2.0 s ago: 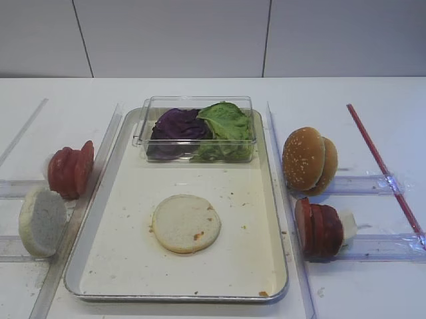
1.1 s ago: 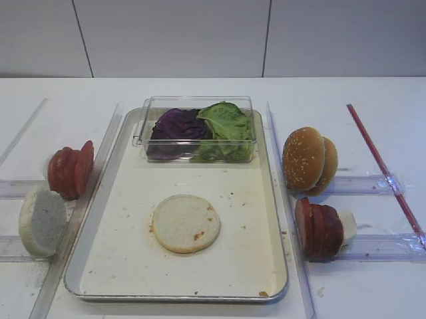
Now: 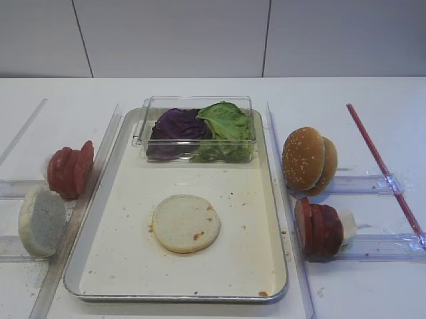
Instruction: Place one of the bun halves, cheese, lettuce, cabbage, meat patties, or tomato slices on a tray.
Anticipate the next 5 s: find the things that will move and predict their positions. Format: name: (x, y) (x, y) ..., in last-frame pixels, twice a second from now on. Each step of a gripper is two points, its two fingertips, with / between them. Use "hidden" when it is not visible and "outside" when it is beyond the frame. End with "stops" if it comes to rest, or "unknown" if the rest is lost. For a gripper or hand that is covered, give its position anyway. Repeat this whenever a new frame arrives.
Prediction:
black robot gripper: outside outside outside outside outside (370, 45)/(407, 45) (296, 56)/(354, 55) (259, 62)/(309, 60) (230, 69)/(269, 67) (220, 86)/(254, 82) (211, 104)/(240, 98)

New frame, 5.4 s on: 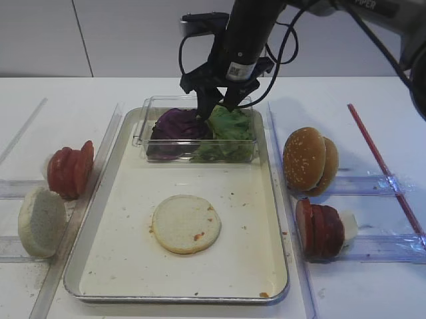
green lettuce leaf: (225, 123) (225, 124) (226, 125) (226, 125) (227, 124) (225, 116) (218, 100) (211, 82) (204, 97) (197, 137) (190, 177)
black robot gripper: (202, 119)/(228, 111) (208, 124)/(232, 117) (213, 130)/(235, 123) (218, 132)/(234, 127) (223, 131)/(230, 128) (224, 116)/(228, 114) (218, 97)/(223, 95) (211, 78)/(217, 76) (204, 92)/(209, 89) (196, 132)/(202, 129) (188, 172)/(194, 168)

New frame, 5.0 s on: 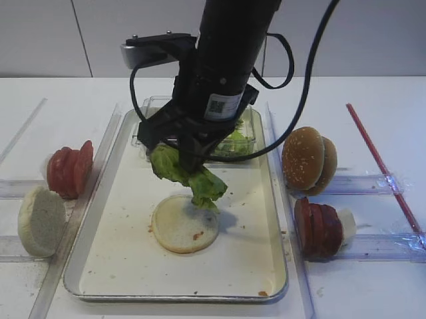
green lettuce leaf: (190, 177) (195, 182) (197, 191) (188, 212) (183, 223) stops
black robot gripper: (188, 172)/(194, 168) (193, 177)/(199, 173) (193, 184)/(200, 180) (180, 202)/(191, 196) (174, 216)/(193, 204) (174, 226)/(207, 203) (171, 185)/(207, 162) (222, 137)/(258, 125) (292, 103)/(330, 98) (347, 91)/(386, 90) (370, 91)/(412, 90)

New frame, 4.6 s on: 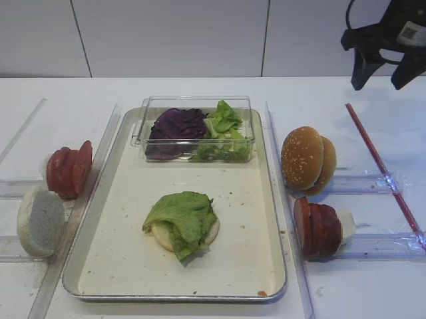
black robot gripper: (357, 90)/(397, 89) (373, 92)/(415, 90) (422, 108)/(425, 107) outside outside outside outside outside outside outside outside

